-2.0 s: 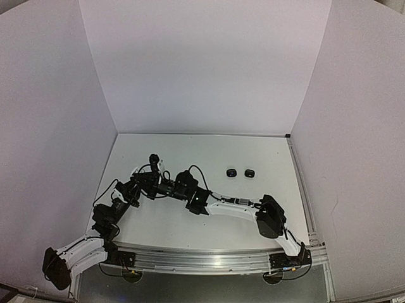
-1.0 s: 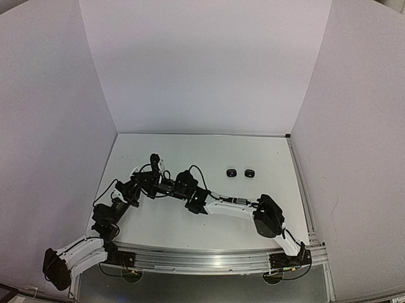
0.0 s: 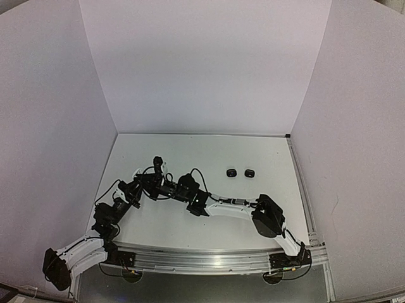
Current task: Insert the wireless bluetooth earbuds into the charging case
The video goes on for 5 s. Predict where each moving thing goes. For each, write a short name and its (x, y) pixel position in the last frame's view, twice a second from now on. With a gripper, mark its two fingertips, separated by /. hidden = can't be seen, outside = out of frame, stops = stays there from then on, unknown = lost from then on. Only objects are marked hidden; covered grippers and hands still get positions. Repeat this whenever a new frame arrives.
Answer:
right gripper: (134, 178)/(135, 175) (135, 178)/(136, 175) (136, 179)/(138, 175) (141, 182)/(142, 176) (147, 198)/(148, 194) (157, 231)/(166, 232) (159, 231)/(168, 230) (160, 232)/(168, 232) (160, 233)/(167, 233) stops

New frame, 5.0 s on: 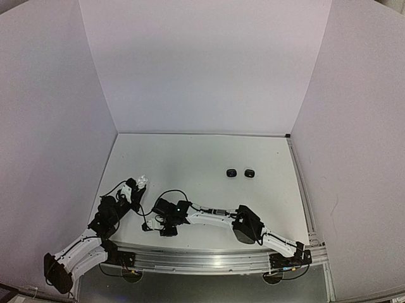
white charging case: (142, 182) (142, 181) (138, 178) (138, 176) (142, 172) (142, 172) (146, 166) stops
left gripper: (137, 186)/(146, 187) (137, 185)/(146, 187) (134, 182)/(143, 183) (135, 181)/(143, 182) (139, 176)/(147, 177) (139, 176)/(148, 178) (142, 170)/(149, 174) stops
right gripper: (163, 235)/(166, 235) (162, 235)/(165, 235) (150, 223)/(151, 222) (143, 187)/(144, 185) (138, 164)/(139, 162) (136, 167)/(137, 165) (140, 159)/(142, 156) (140, 161)/(141, 158) (139, 163)/(141, 161) stops

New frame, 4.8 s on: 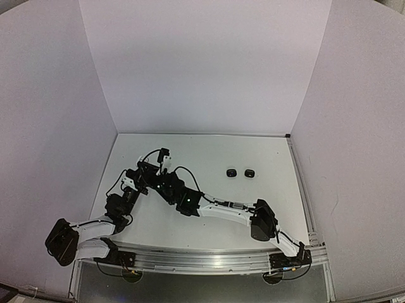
white charging case: (144, 163) (145, 164) (146, 164) (147, 165) (146, 165) (141, 169) (152, 184) (155, 190) (156, 189) (156, 188) (156, 186)
white earbud: hidden hidden hidden (153, 207) (143, 212) (134, 216) stops
left gripper: (140, 168)/(148, 172) (141, 168)/(149, 172) (142, 169)/(149, 172) (143, 169)/(150, 173) (142, 169)/(150, 174) (137, 174)/(145, 175) (147, 187)/(155, 192) (149, 191)/(156, 199) (149, 190)/(157, 199) stops
right gripper: (137, 165)/(139, 162) (138, 165)/(140, 163) (138, 167)/(141, 164) (137, 171)/(141, 168) (136, 174)/(142, 169) (144, 172)/(148, 167) (160, 185)/(164, 180) (160, 201)/(163, 192) (159, 200)/(163, 190) (158, 197)/(163, 189) (158, 195)/(163, 187)

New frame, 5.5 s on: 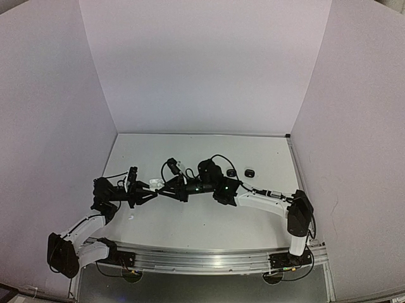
white charging case: (156, 184) (158, 185) (167, 182) (178, 179) (182, 180) (182, 181) stops
left gripper: (150, 186)/(158, 194) (151, 186)/(158, 197) (150, 191)/(154, 203) (141, 205)/(146, 210) (134, 217)/(143, 214) (134, 221)/(144, 215) (133, 221)/(143, 215) (133, 220)/(141, 214) (132, 219)/(138, 215) (134, 217)/(137, 214) (137, 213)/(140, 212)
right gripper: (158, 192)/(163, 186) (159, 192)/(164, 186) (167, 188)/(174, 183) (176, 185)/(184, 181) (180, 185)/(188, 181) (181, 186)/(188, 182) stops

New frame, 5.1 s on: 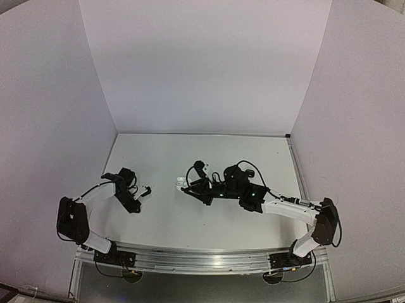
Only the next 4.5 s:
white charging case: (182, 183) (177, 192) (171, 195) (169, 199) (168, 200) stops
left gripper: (138, 212)/(140, 211) (153, 196)/(154, 194) (160, 200)/(162, 196) (162, 199)/(164, 195) (164, 202)/(165, 199) (164, 204)/(166, 200) (163, 204)/(165, 201) (163, 205)/(165, 201) (163, 204)/(165, 201) (163, 201)/(165, 198)
right gripper: (181, 189)/(189, 185) (178, 199)/(184, 192) (174, 201)/(178, 194) (172, 204)/(176, 197) (171, 205)/(175, 198) stops

